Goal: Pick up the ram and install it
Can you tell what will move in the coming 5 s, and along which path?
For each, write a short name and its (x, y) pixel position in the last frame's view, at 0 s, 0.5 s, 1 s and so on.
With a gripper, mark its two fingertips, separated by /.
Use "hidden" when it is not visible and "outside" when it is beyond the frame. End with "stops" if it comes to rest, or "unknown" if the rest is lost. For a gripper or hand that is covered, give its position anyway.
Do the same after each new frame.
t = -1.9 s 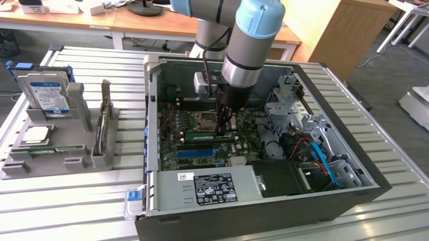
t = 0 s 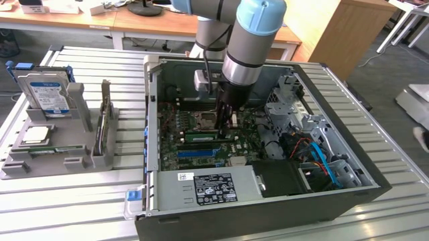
black robot gripper: (221, 139)/(221, 129) (222, 136)/(222, 126) (223, 133)/(223, 123) (224, 130)/(224, 120) (225, 126)/(224, 117) (226, 123)/(225, 114) (227, 121)/(226, 111) (227, 119)/(227, 109) stops

